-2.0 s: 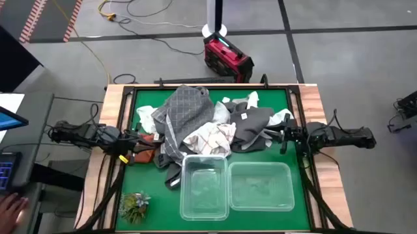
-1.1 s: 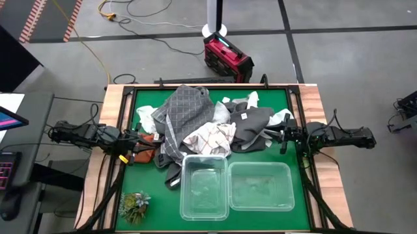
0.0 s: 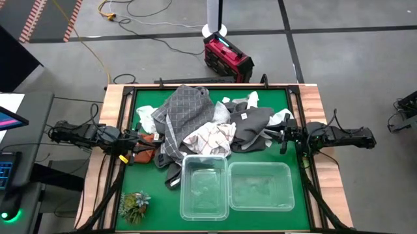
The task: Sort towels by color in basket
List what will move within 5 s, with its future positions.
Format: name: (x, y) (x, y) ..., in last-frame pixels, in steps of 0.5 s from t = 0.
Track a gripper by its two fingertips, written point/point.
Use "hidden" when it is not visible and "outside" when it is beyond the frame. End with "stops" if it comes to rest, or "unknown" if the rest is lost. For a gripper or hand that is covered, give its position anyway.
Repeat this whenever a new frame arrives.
robot's left gripper: (156, 147)/(155, 148) (157, 139)/(157, 140) (156, 135)/(156, 136) (156, 132)/(156, 133) (154, 123)/(154, 124) (164, 108)/(164, 109) (171, 116)/(174, 121) (171, 143)/(169, 150) (170, 146)/(168, 150) (178, 142)/(178, 143) (197, 125)/(197, 125)
robot's right gripper: (264, 132)/(265, 128) (264, 132)/(265, 128) (264, 128)/(266, 123) (265, 128)/(265, 124) (267, 122)/(267, 119) (260, 131)/(260, 127) (256, 133)/(258, 125) (255, 137)/(256, 129) (255, 142)/(256, 134) stops

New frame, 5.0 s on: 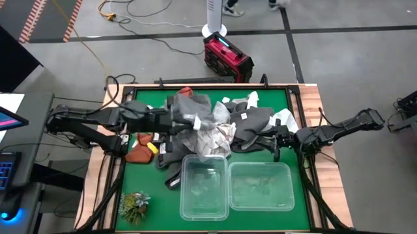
gray checkered towel: (188, 124) (185, 139) (185, 151) (193, 149) stops
robot's left gripper: (197, 125)/(197, 125) (164, 133)/(164, 133) (199, 148)/(199, 148) (208, 174)/(208, 174) (203, 176)/(202, 176) (202, 178)/(201, 178) (205, 175)/(200, 182) (198, 158)/(194, 166) (175, 138)/(174, 147) (175, 135)/(175, 143) (179, 136)/(179, 137)
robot's right gripper: (256, 142)/(257, 134) (255, 138)/(257, 130) (255, 134)/(257, 127) (255, 134)/(257, 128) (256, 125)/(259, 119) (256, 124)/(259, 117) (256, 126)/(259, 120) (256, 127)/(259, 121) (256, 127)/(258, 121) stops

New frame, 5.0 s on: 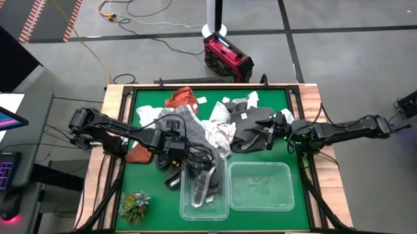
gray checkered towel: (192, 151) (203, 172) (203, 177) (204, 182) (205, 187) stops
robot's left gripper: (179, 136)/(179, 137) (197, 152)/(197, 152) (196, 184)/(195, 184) (187, 199)/(187, 199) (204, 175)/(204, 175) (209, 166)/(209, 166) (207, 171)/(207, 172) (210, 174)/(209, 177) (208, 170)/(204, 179) (210, 180)/(206, 187) (205, 178)/(202, 185)

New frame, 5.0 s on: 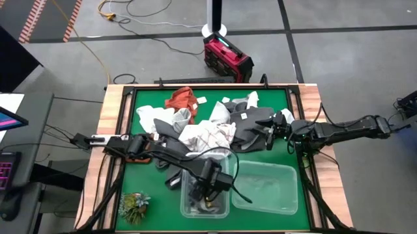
dark gray towel: (171, 155) (171, 155) (171, 155) (171, 155) (171, 155) (171, 155) (172, 156) (176, 157) (188, 150) (179, 169) (197, 180)
robot's left gripper: (205, 178)/(202, 185) (206, 175)/(203, 183) (205, 178)/(203, 186) (207, 156)/(205, 164) (181, 141)/(180, 149) (171, 143)/(171, 150) (172, 144)/(172, 148) (186, 137)/(186, 138) (184, 143)/(184, 143) (155, 142)/(155, 142) (210, 144)/(209, 144)

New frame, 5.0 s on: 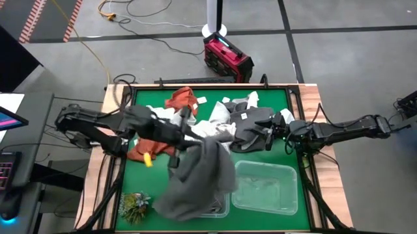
dark gray towel: (197, 180) (194, 184) (195, 180) (190, 193) (192, 192) (189, 194) (192, 182) (194, 178) (195, 177) stops
clear plastic bin: (205, 185) (205, 183) (207, 177) (200, 194) (198, 196) (196, 196) (201, 180) (204, 175) stops
robot's left gripper: (210, 144)/(209, 144) (210, 174)/(210, 174) (204, 174)/(204, 174) (205, 181)/(204, 182) (207, 191)/(206, 192) (203, 198)/(203, 198) (207, 177)/(207, 177) (211, 172)/(211, 173) (214, 170)/(210, 177) (196, 172)/(193, 181) (182, 184)/(180, 194)

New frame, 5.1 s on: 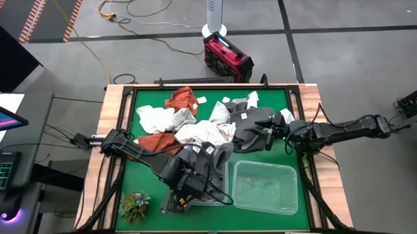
dark gray towel: (197, 175) (197, 175) (197, 175) (198, 173) (203, 168) (209, 165) (212, 164) (210, 166) (208, 169) stops
robot's left gripper: (181, 186)/(179, 196) (175, 189)/(175, 199) (173, 185)/(173, 190) (176, 183)/(176, 183) (206, 162)/(206, 162) (233, 159)/(233, 159) (239, 160)/(239, 160) (227, 170)/(227, 170) (194, 175)/(194, 175) (211, 174)/(211, 174) (210, 174)/(210, 174)

